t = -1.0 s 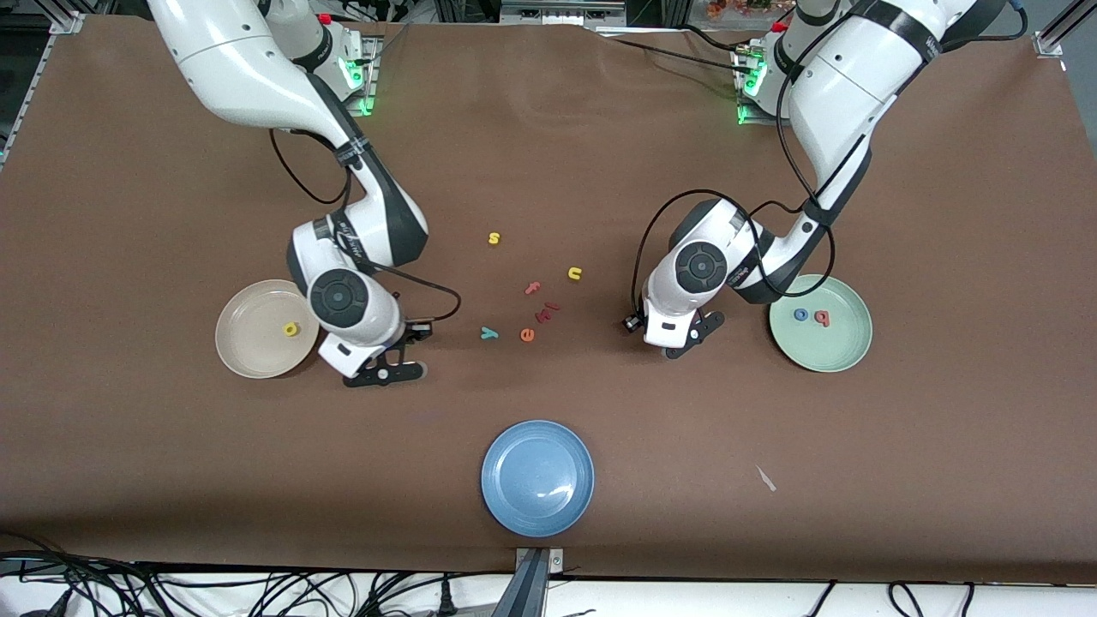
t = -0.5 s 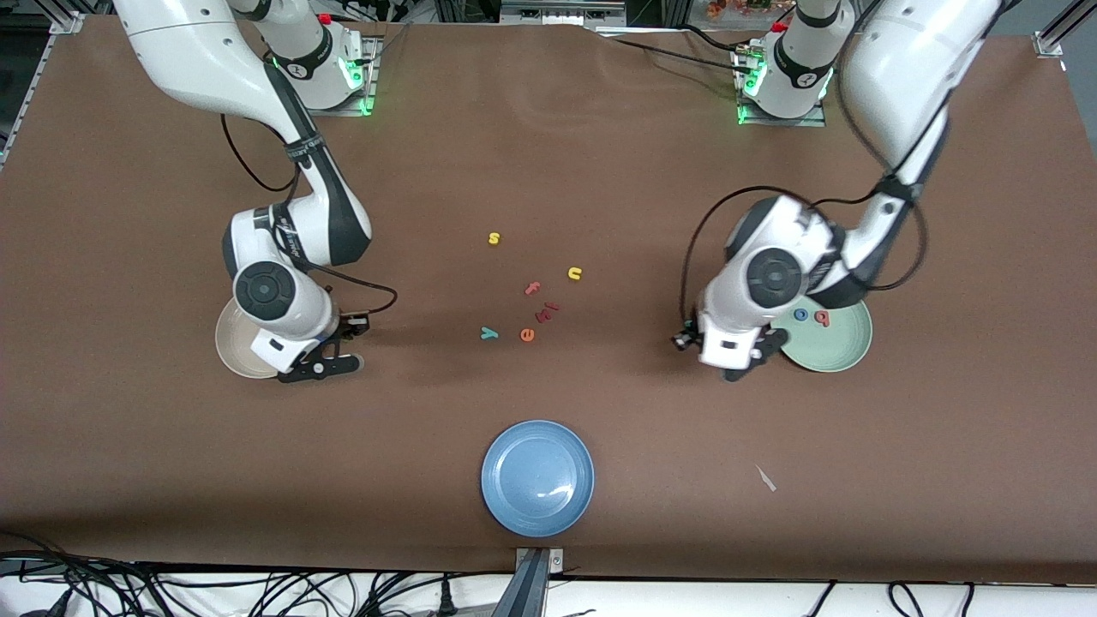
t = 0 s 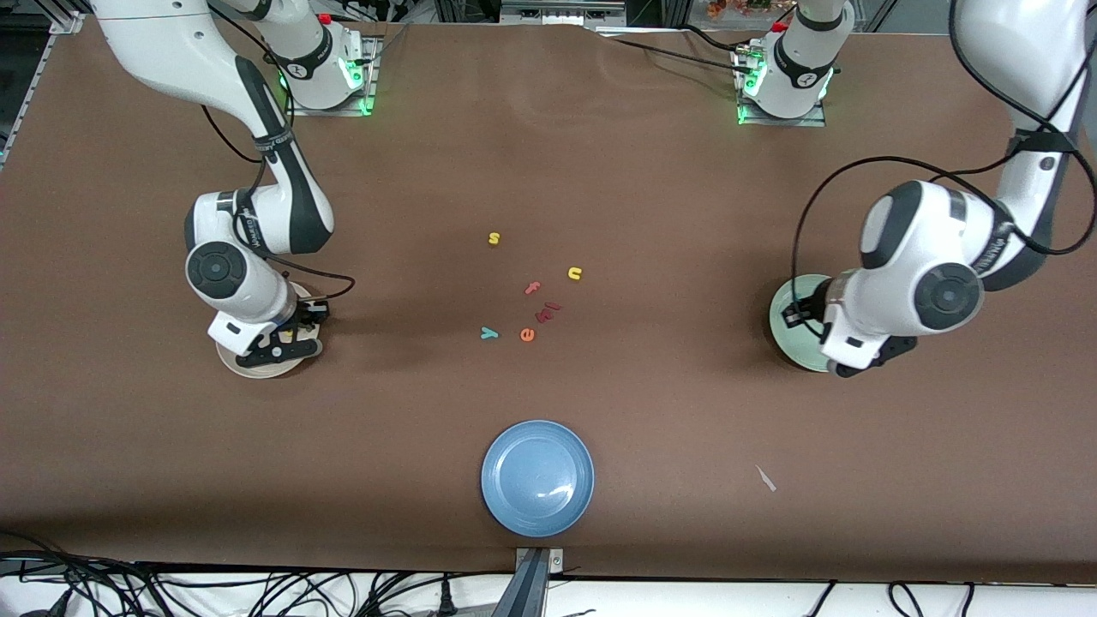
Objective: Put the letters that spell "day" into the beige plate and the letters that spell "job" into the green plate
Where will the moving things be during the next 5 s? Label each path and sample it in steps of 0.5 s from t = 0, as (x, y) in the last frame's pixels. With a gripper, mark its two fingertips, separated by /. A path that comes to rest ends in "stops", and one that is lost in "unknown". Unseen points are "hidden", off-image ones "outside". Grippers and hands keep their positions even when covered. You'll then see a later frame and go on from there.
robot's left gripper: (798, 306)/(802, 304) (805, 300)/(809, 298) (791, 306)/(808, 300) (826, 322)/(864, 310) (904, 303)/(953, 296) (920, 307)/(982, 297) (942, 309)/(1009, 301) (935, 295)/(1006, 289) (910, 278)/(983, 273) (925, 259)/(999, 263) (911, 265)/(983, 269)
robot's right gripper: (296, 328)/(310, 325) (279, 327)/(306, 323) (311, 324)/(358, 322) (368, 315)/(414, 313) (424, 313)/(468, 299) (434, 331)/(470, 301) (459, 337)/(487, 302) (473, 349)/(496, 312) (480, 344)/(495, 319) (485, 339)/(491, 329) (459, 344)/(466, 334)

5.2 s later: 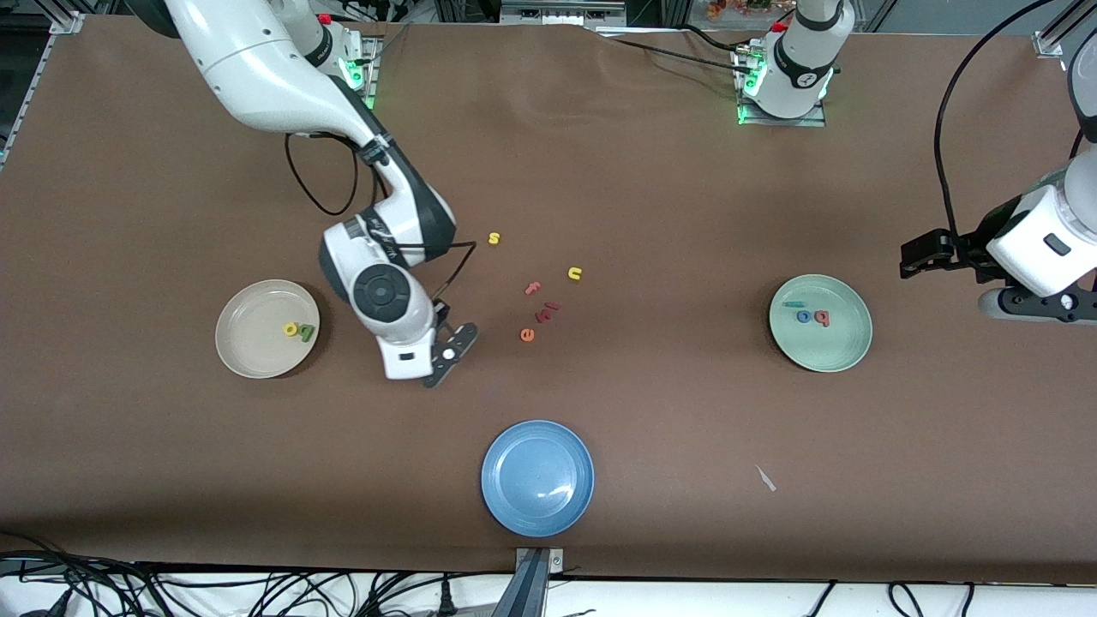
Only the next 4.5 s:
robot's right gripper: (424, 347)/(432, 337) (333, 335)/(344, 327) (277, 328)/(289, 322) (250, 334)/(289, 323) (286, 314)/(336, 309) (278, 292)/(332, 287) (219, 224)/(280, 220) (146, 187)/(210, 185) (126, 183)/(191, 181) (124, 189)/(188, 188)

